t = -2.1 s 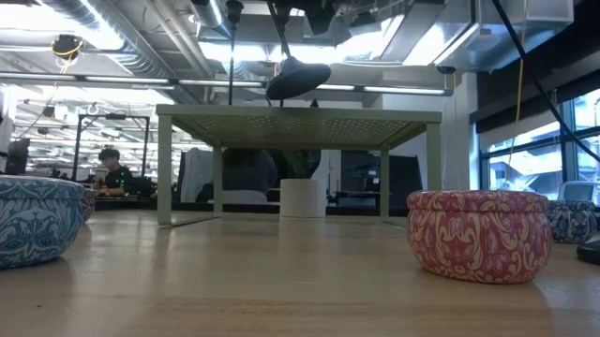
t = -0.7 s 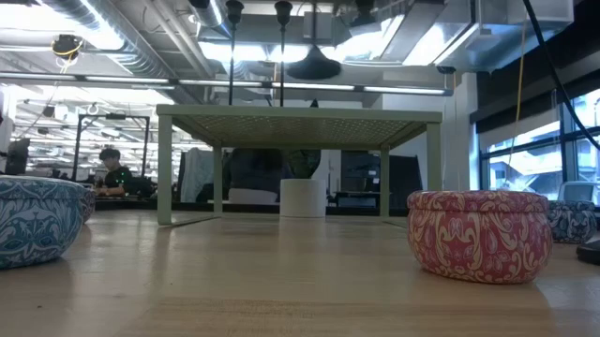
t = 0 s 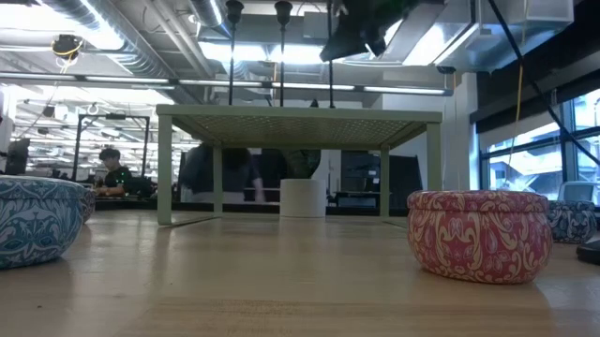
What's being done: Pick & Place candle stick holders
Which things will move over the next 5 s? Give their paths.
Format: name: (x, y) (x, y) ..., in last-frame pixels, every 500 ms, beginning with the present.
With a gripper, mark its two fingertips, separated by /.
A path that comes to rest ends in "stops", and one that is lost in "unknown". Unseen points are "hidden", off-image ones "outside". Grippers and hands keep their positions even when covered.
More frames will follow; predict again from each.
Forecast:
robot's right gripper: (321, 57)/(321, 58) (316, 66)/(317, 66) (316, 68)/(316, 69) (315, 67)/(316, 68) (317, 69)/(317, 69) (316, 67)/(317, 67) (314, 64)/(315, 64) (313, 55)/(314, 56) (319, 62)/(319, 63) stops

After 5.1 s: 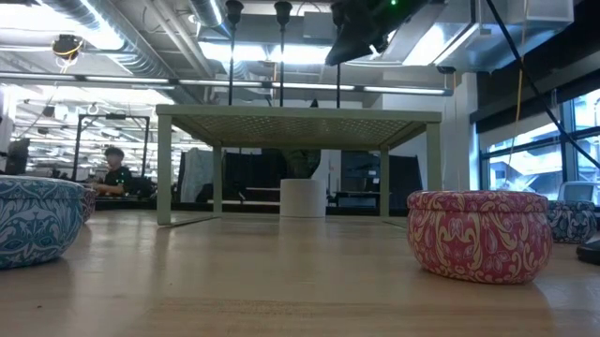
robot's right gripper: (325, 61)/(329, 62) (332, 63)/(336, 65) (333, 64)/(334, 64) (324, 52)/(325, 53) (321, 38)/(322, 39) (317, 31)/(318, 32) (317, 24)/(318, 25) (316, 27)/(316, 28) (314, 37)/(315, 38) stops

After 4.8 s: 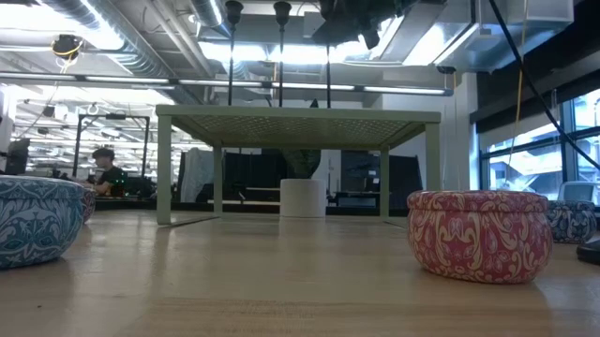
robot's right gripper: (314, 39)/(315, 40) (313, 38)/(314, 39) (312, 36)/(313, 37) (310, 42)/(312, 44) (312, 45)/(313, 46) (311, 44)/(313, 46) (315, 50)/(320, 54) (322, 47)/(325, 51) (365, 36)/(367, 43) (517, 4)/(503, 21) outside

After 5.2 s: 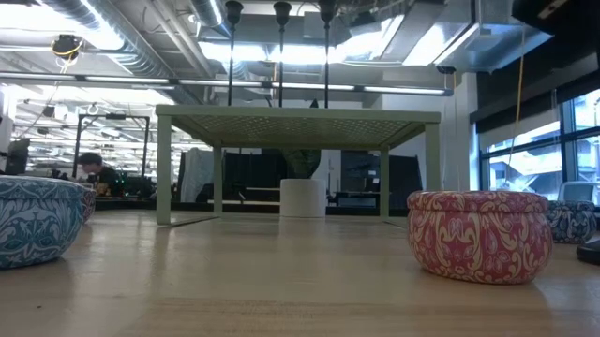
black candlestick holder: (592, 251) (592, 251) (592, 251) (591, 250) (591, 246) hidden hidden hidden (415, 45) (388, 54) (376, 59)
robot's right gripper: outside outside outside/(579, 10) outside outside outside outside outside outside (379, 3)/(380, 7) (367, 27)/(369, 30)

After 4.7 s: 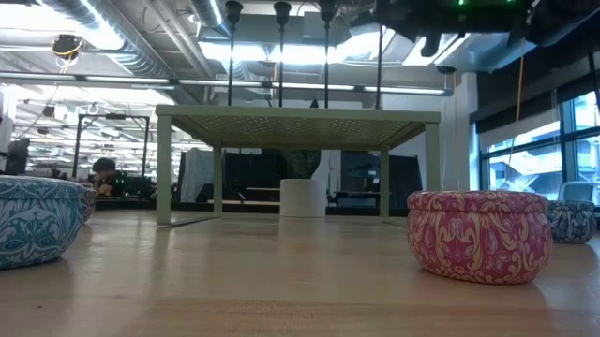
robot's left gripper: outside outside outside outside outside outside (172, 83)/(163, 69) (68, 140)/(49, 120) (56, 159)/(42, 158) (64, 189)/(47, 189) (71, 190)/(55, 188)
robot's right gripper: (373, 14)/(374, 18) (364, 31)/(366, 34) (363, 30)/(364, 34) (361, 29)/(365, 37) (366, 28)/(370, 39) (380, 55)/(383, 65) (399, 14)/(387, 30) (398, 11)/(386, 26) stops

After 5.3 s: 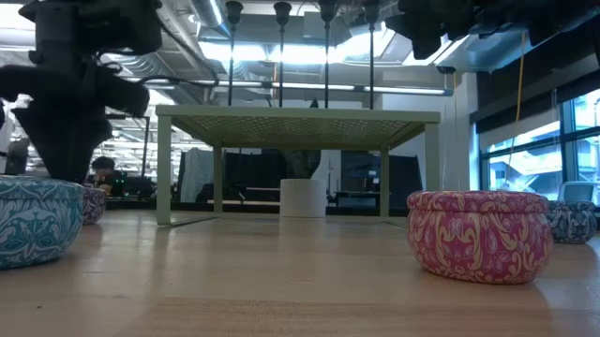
purple patterned candle tin: (71, 205) (71, 205) (69, 206) (66, 206) (65, 206) (63, 201) (59, 188) (55, 176) (100, 94) (157, 82) (192, 88)
robot's left gripper: (78, 186)/(59, 182) (91, 184)/(72, 181) (84, 191)/(62, 186) (78, 192)/(52, 184) (78, 192)/(57, 183) (78, 205)/(53, 202) (73, 206)/(49, 203) (61, 187)/(47, 170) (105, 112)/(98, 80) (164, 93)/(158, 78) (200, 96)/(190, 89)

